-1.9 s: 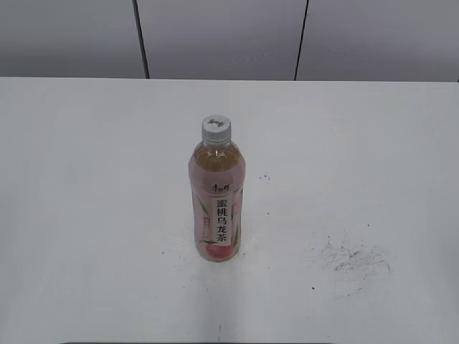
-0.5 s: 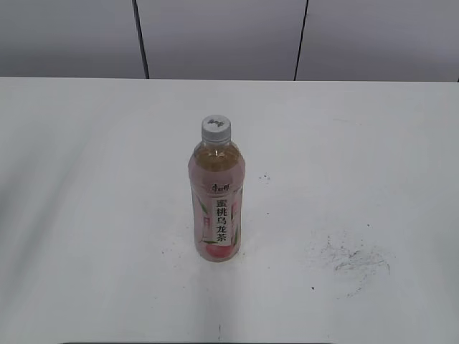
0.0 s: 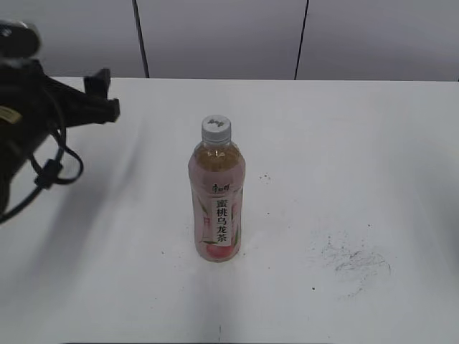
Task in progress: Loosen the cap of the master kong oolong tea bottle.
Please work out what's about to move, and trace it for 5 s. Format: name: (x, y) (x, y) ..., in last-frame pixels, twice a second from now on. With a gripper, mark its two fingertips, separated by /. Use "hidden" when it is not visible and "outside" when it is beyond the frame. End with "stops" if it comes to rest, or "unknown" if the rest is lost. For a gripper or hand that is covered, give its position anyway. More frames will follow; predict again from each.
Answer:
robot's left gripper: (54, 61)/(101, 68) (118, 139)/(152, 149) (144, 190)/(170, 216) (199, 161)/(224, 195) (239, 155)/(261, 188) (241, 160)/(259, 185) stops
robot's right gripper: outside outside outside outside (301, 14)/outside (275, 45)/(284, 19) (230, 108)/(236, 84) (218, 121)/(229, 95) (211, 142)/(219, 121) (205, 137)/(223, 122) (208, 135)/(236, 125)

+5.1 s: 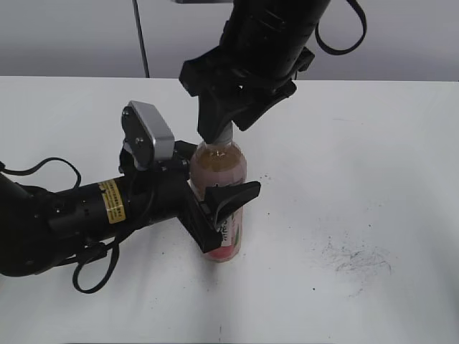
robot's right gripper: (207, 136)/(234, 126) (198, 139)/(224, 123) (207, 138)/(224, 126) (204, 129)/(224, 115) (204, 130)/(226, 115) (211, 135)/(226, 122) (224, 137)/(210, 119) (229, 146)/(209, 107) (198, 135)/(225, 117) (209, 134)/(221, 120) (225, 134)/(201, 124)

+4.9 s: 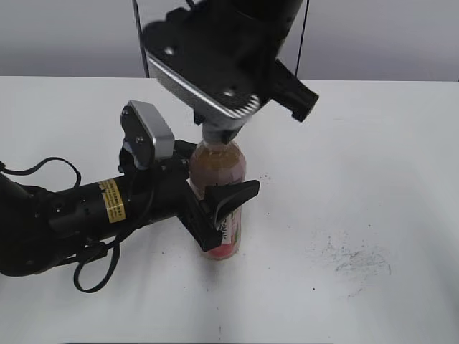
robot's right gripper: (225, 135)/(204, 121) (226, 145)/(199, 112) (198, 134)/(226, 114) (204, 134)/(222, 120) (216, 138)/(211, 119) (224, 134)/(198, 126) (197, 140)/(220, 106) (199, 145)/(231, 124) (220, 140)/(219, 119) (223, 133)/(197, 129) (212, 152)/(211, 108)

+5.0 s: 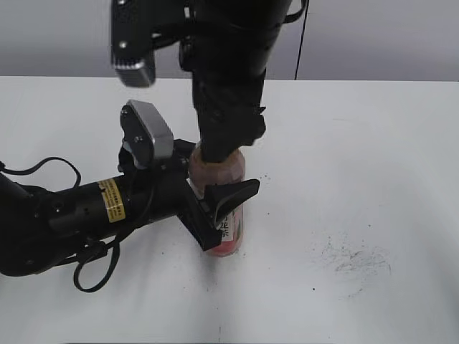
robot's right gripper: (213, 155)/(203, 110) (198, 135)/(238, 115) (210, 135)/(222, 119) (217, 123)/(199, 120) (220, 138)/(188, 116) (196, 131)/(230, 102) (205, 133)/(222, 119) (224, 132)/(204, 117) (222, 128)/(195, 124) (200, 142)/(210, 101) (186, 133)/(222, 109)

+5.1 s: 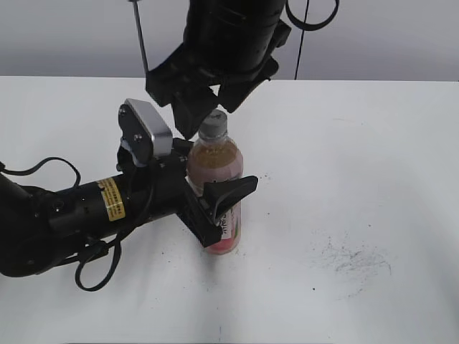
white bottle cap: (213, 123) (213, 122) (213, 121) (213, 122) (212, 120) (215, 109) (264, 86) (318, 147) (329, 222) (331, 234) (331, 234)
robot's left gripper: (237, 155)/(256, 179) (237, 155)/(256, 179) (237, 155)/(256, 178) (238, 155)/(256, 178) (237, 155)/(255, 178) (237, 155)/(256, 178) (237, 155)/(256, 178) (235, 152)/(253, 174) (232, 149)/(251, 170) (231, 149)/(251, 170) (230, 139)/(253, 164)
robot's right gripper: (188, 132)/(222, 110) (200, 130)/(223, 113) (207, 132)/(214, 113) (219, 133)/(198, 119) (221, 128)/(195, 124) (225, 113)/(198, 111) (262, 93)/(242, 80) (336, 179)/(330, 164) (323, 239)/(330, 225) (304, 209)/(326, 191) (294, 195)/(316, 179)

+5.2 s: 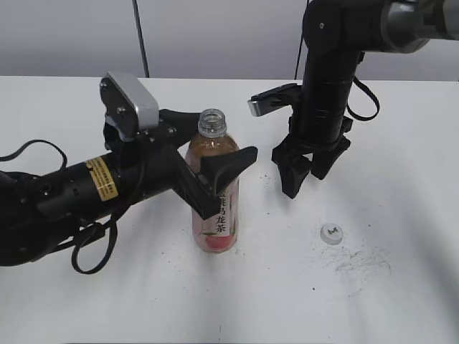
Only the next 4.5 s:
robot's left gripper: (229, 124)/(253, 149) (217, 51)/(246, 80) (113, 2)/(152, 23) outside outside stops
robot's right gripper: (291, 195)/(314, 179) (290, 195)/(313, 180) (306, 142)/(335, 126) (389, 121)/(429, 100) outside outside stops

